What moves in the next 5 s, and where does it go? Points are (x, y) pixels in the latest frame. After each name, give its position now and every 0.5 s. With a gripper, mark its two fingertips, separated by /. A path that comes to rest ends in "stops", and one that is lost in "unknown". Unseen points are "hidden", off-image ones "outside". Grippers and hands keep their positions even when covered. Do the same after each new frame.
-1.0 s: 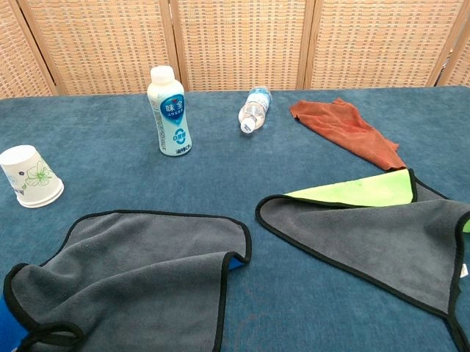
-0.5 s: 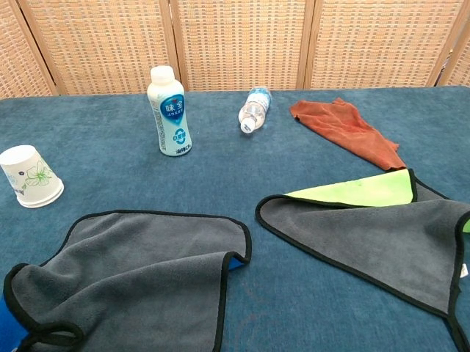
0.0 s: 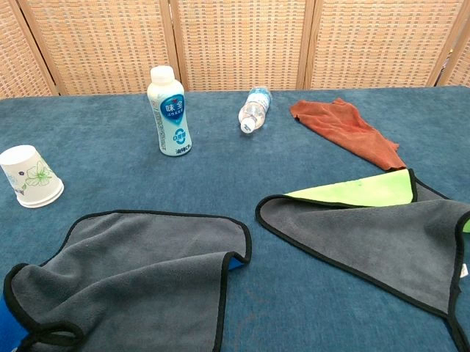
paper cup with green flower: (31, 175) (31, 175) (31, 175) (31, 175) (31, 175) (31, 175) (31, 175) (31, 175) (28, 160) (18, 132) (7, 103)
black robot gripper: outside outside outside outside (11, 136)/(1, 161) (21, 134)/(2, 160) (23, 139)/(5, 165) (23, 145)/(11, 166) (18, 131)/(6, 152) (14, 121)/(2, 142) outside

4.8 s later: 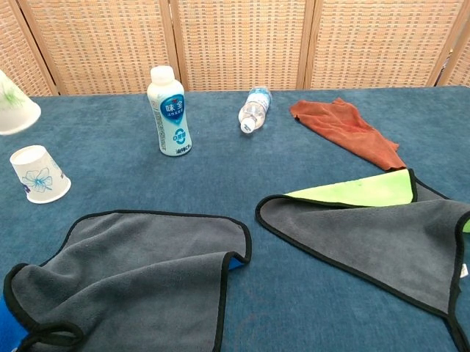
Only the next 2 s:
paper cup with green flower: (7, 103) hidden hidden (0, 178) (1, 178)

